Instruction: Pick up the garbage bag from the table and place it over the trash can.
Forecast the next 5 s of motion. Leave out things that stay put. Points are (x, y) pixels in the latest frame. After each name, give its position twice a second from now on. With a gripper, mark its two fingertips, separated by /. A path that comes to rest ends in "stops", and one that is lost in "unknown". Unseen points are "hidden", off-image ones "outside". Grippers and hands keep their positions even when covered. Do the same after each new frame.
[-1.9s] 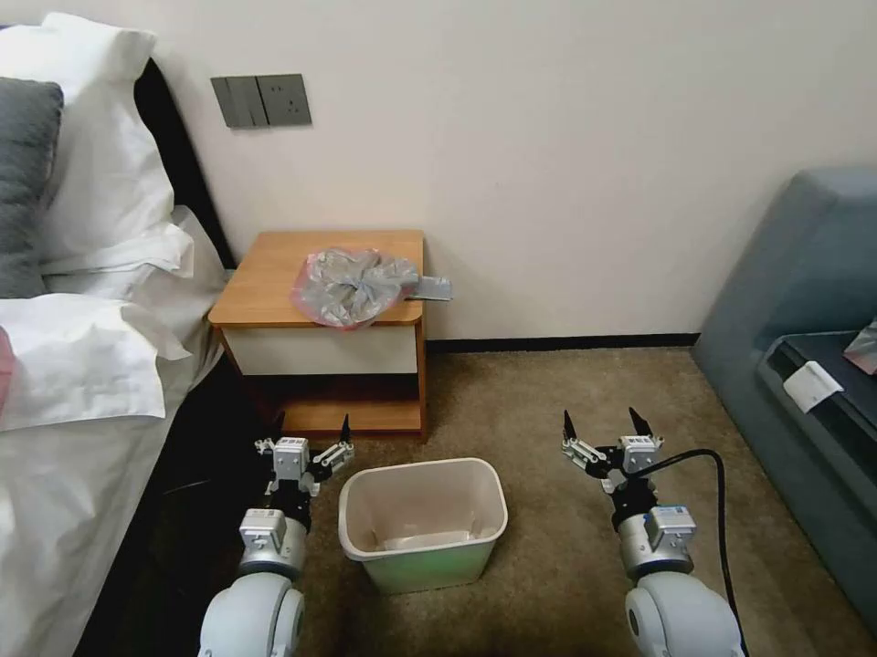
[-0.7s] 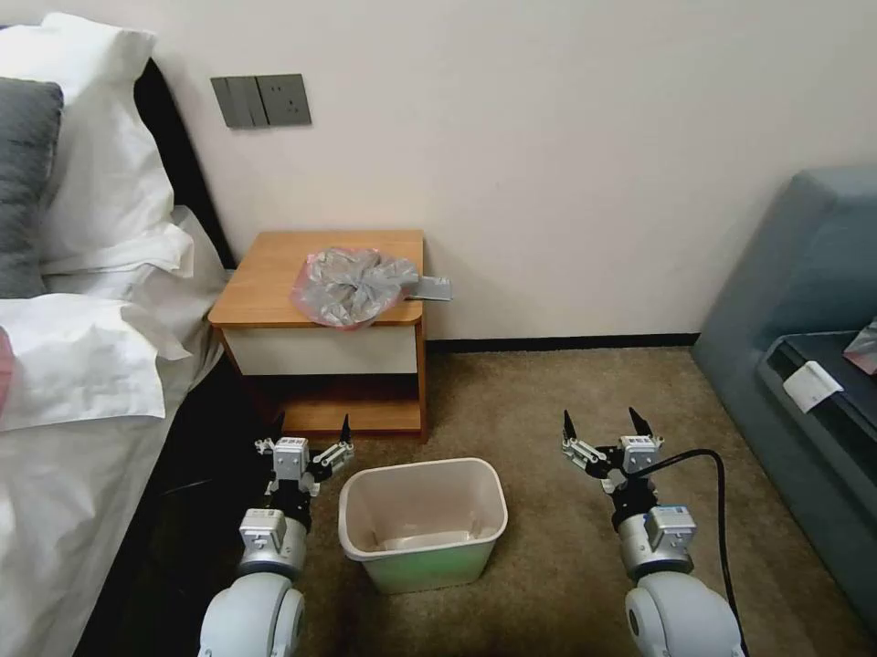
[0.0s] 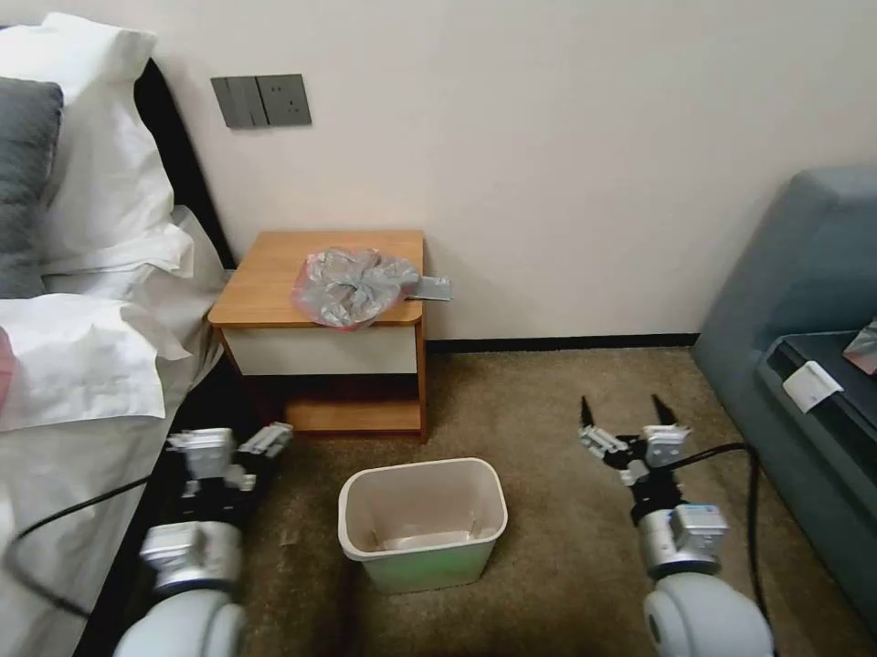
gray garbage bag: (362, 287) (362, 287) (362, 287) (362, 287) (362, 287) (362, 287) (365, 286) (362, 309) (345, 398) (358, 496) (361, 497)
robot's left gripper: (198, 396)/(275, 389) (60, 375)/(173, 358) (172, 394)/(257, 396) (176, 396)/(261, 399) (163, 389)/(253, 391) (158, 395)/(249, 397) (157, 399)/(248, 400) (157, 397)/(250, 399) (162, 390)/(253, 393) stops
robot's right gripper: (657, 396)/(587, 397) (713, 367)/(627, 365) (651, 382)/(582, 381) (549, 344)/(516, 316) (474, 308)/(469, 261) (432, 303)/(425, 268) (437, 291)/(433, 279) (438, 292)/(438, 292) (415, 373)/(415, 373) (434, 467)/(434, 467) (460, 501)/(444, 489)

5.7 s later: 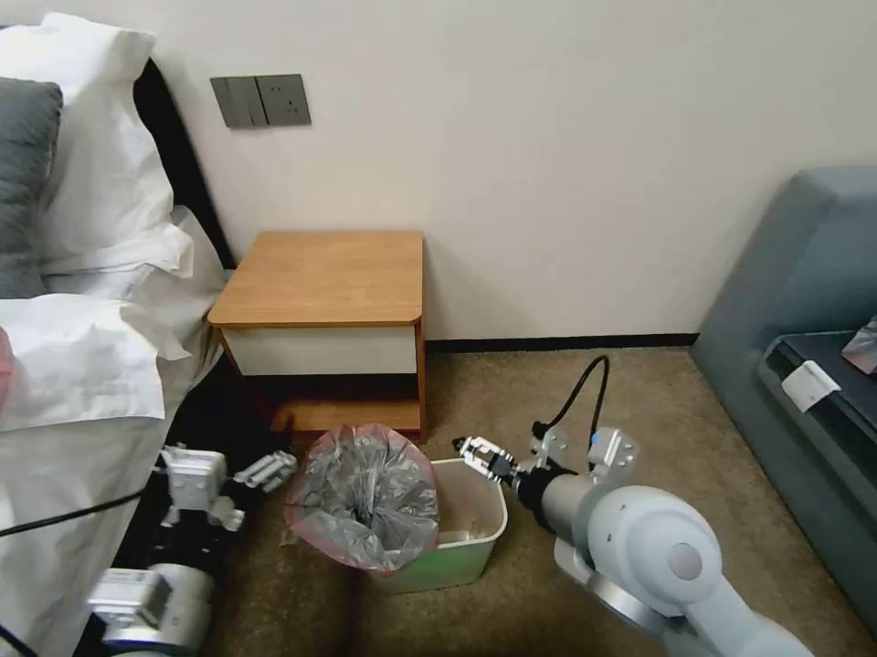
gray garbage bag: (366, 498) (368, 499) (370, 499) (373, 500) (374, 495) (375, 491) (380, 486) (382, 493) (382, 489) (373, 476) (369, 465)
light green trash can: (422, 524) (422, 524) (422, 524) (422, 524) (422, 524) (422, 524) (422, 524) (422, 526) (420, 518) (412, 501) (407, 490)
robot's left gripper: (209, 408)/(292, 414) (293, 463)/(348, 467) (297, 491)/(349, 492) (310, 503)/(353, 503) (319, 506)/(360, 505) (323, 509)/(360, 506) (334, 501)/(366, 499) (346, 511)/(362, 509) (349, 503)/(352, 503) (339, 480)/(342, 480) (330, 466)/(333, 466)
robot's right gripper: (504, 478)/(455, 444) (525, 461)/(478, 425) (524, 467)/(478, 431) (526, 473)/(481, 438) (530, 473)/(485, 437) (530, 480)/(484, 445) (528, 487)/(482, 452) (528, 486)/(482, 450) (519, 466)/(469, 441) (454, 459)/(397, 471) (439, 453)/(383, 459)

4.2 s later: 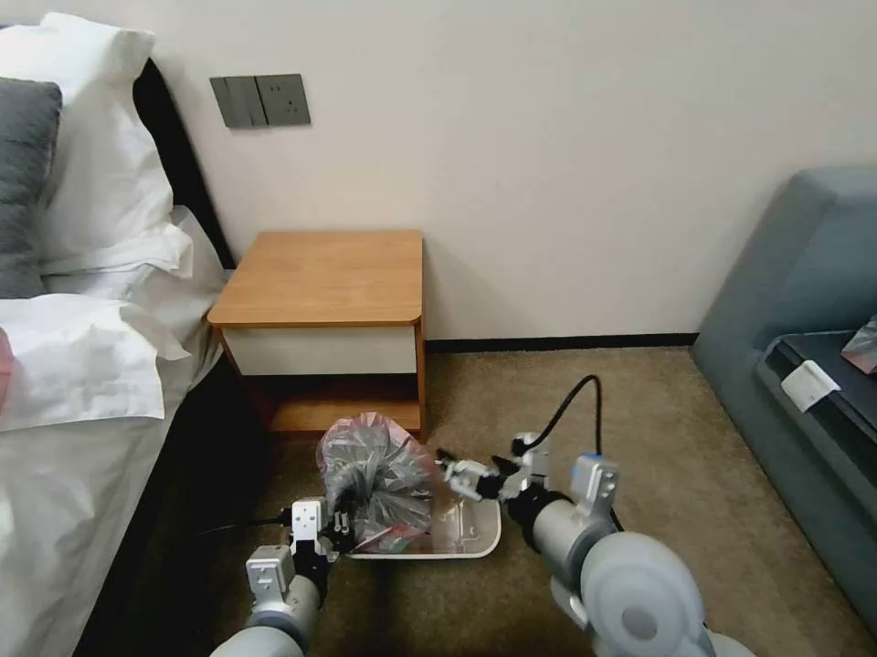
gray garbage bag: (378, 485) (370, 469) (368, 463) (366, 457) (367, 458) (375, 446) (383, 433) stops
light green trash can: (417, 511) (408, 494) (405, 487) (402, 480) (397, 478) (394, 476) (393, 469) (389, 460) stops
robot's left gripper: (344, 492)/(346, 492) (335, 475)/(337, 475) (331, 464)/(334, 464) (332, 463)/(335, 463) (323, 464)/(325, 464) (322, 466)/(324, 465) (318, 460)/(321, 459) (312, 450)/(315, 449) stops
robot's right gripper: (494, 460)/(440, 453) (447, 456)/(389, 466) (432, 448)/(386, 452) (414, 446)/(398, 448) (409, 439)/(409, 439) (424, 381)/(424, 381) (445, 366)/(444, 366) (465, 379)/(456, 377) (488, 399)/(455, 385) (492, 401)/(460, 375) (471, 389)/(457, 379)

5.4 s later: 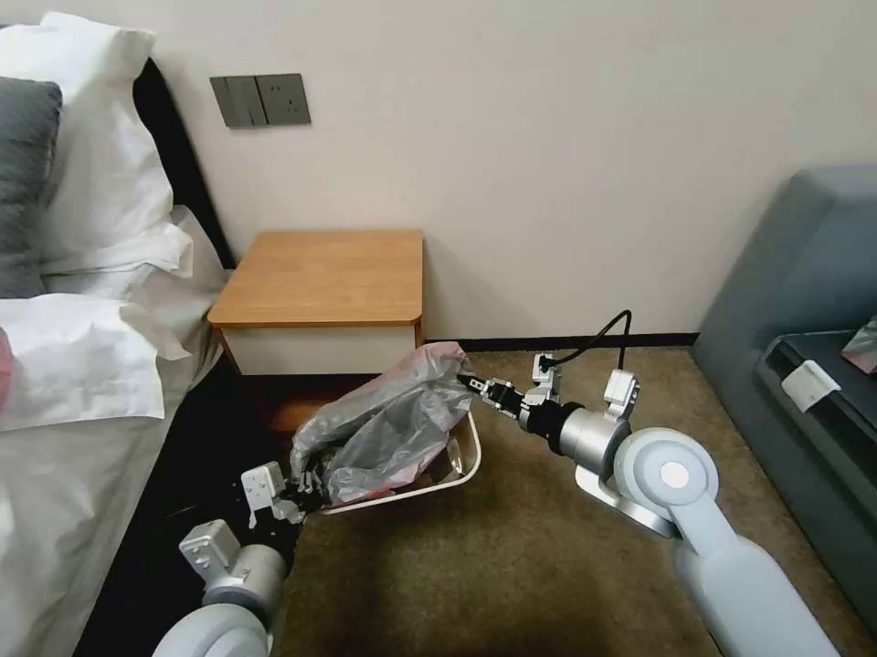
gray garbage bag: (386, 427) (384, 432) (384, 441) (383, 438) (382, 436) (380, 433) (371, 429) (363, 429) stops
light green trash can: (391, 453) (385, 450) (378, 448) (378, 446) (377, 444) (375, 441) (369, 436) (363, 433) stops
robot's left gripper: (316, 452)/(318, 451) (308, 456)/(310, 455) (302, 449)/(304, 448) (305, 446)/(307, 445) (303, 443)/(306, 442) (304, 443)/(306, 442) (297, 436)/(299, 435) (288, 431)/(290, 430) stops
robot's right gripper: (460, 378)/(460, 378) (458, 371)/(457, 371) (492, 415)/(492, 415) (482, 446)/(482, 445) (478, 419)/(477, 419) (473, 418)/(473, 418) (462, 437)/(462, 437) (477, 453)/(453, 444) (502, 456)/(452, 446) (508, 454)/(456, 453) (511, 423)/(459, 421)

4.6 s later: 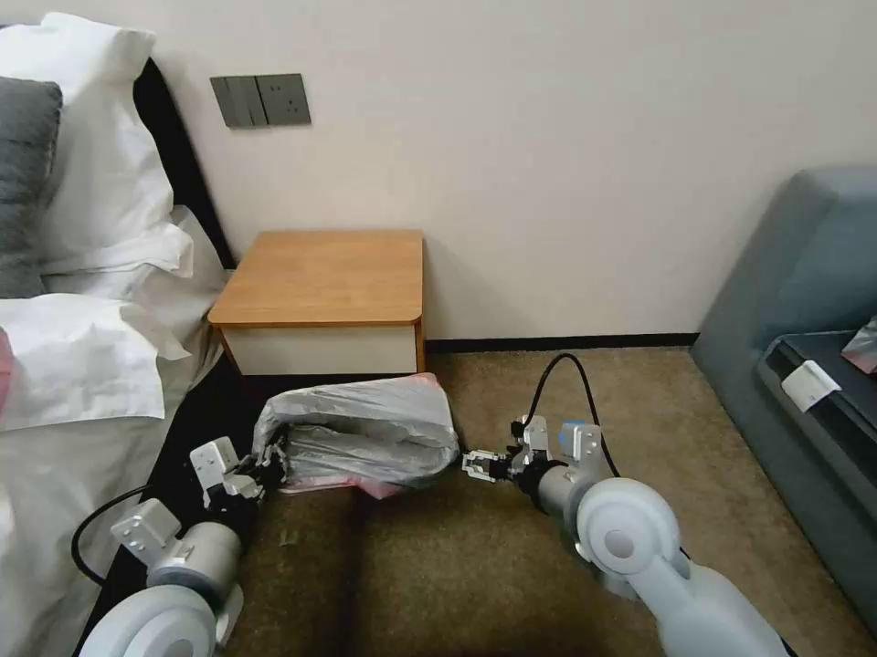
robot's left gripper: (282, 425)/(284, 424) (283, 429)/(286, 427) (257, 425)/(259, 423) (260, 423)/(263, 423) (270, 422)/(273, 421) (269, 422)/(272, 421) (269, 420)/(271, 420) (277, 410)/(280, 410) (294, 413)/(297, 413) (289, 414)/(292, 414) (269, 416)/(272, 416)
robot's right gripper: (508, 450)/(456, 450) (515, 419)/(463, 417) (517, 428)/(462, 433) (476, 374)/(418, 402) (323, 411)/(308, 447) (303, 434)/(302, 434) (325, 426)/(325, 427) (340, 427)/(340, 428) (359, 418)/(358, 418) (354, 416)/(354, 416) (330, 412)/(330, 412)

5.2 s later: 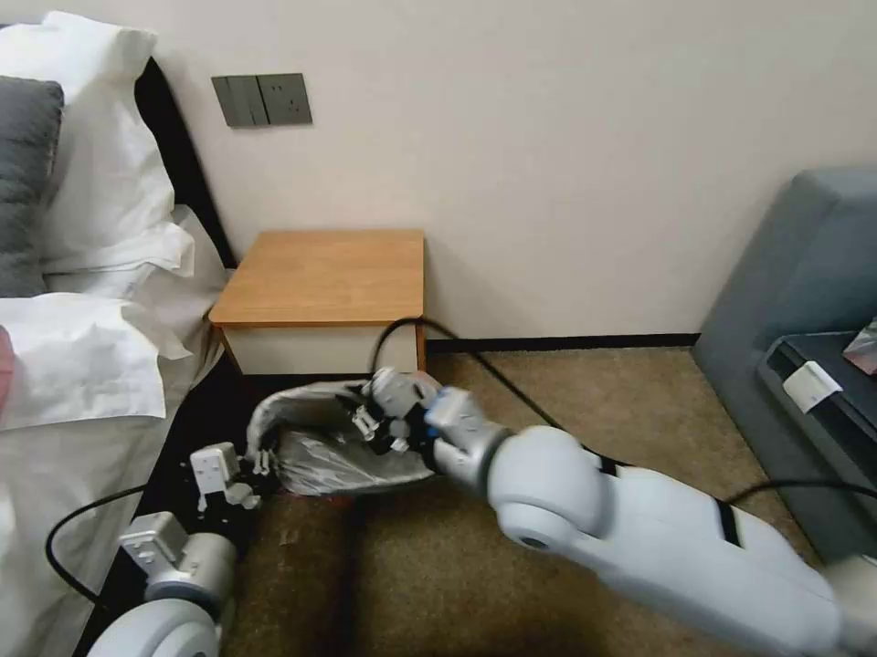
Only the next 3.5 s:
gray garbage bag: (351, 437) (417, 497) (434, 528) (428, 525) stops
light green trash can: (349, 438) (411, 498) (428, 530) (422, 532) stops
robot's left gripper: (277, 429)/(280, 429) (335, 482)/(338, 482) (354, 512)/(356, 512) (344, 523)/(362, 519) (310, 515)/(363, 503) (231, 421)/(302, 421) (158, 452)/(243, 443) (157, 465)/(243, 454)
robot's right gripper: (349, 385)/(340, 395) (510, 345)/(465, 371) (556, 359)/(487, 383) (554, 357)/(486, 379) (558, 360)/(488, 379) (594, 392)/(527, 402) (661, 434)/(586, 437) (662, 437)/(585, 439)

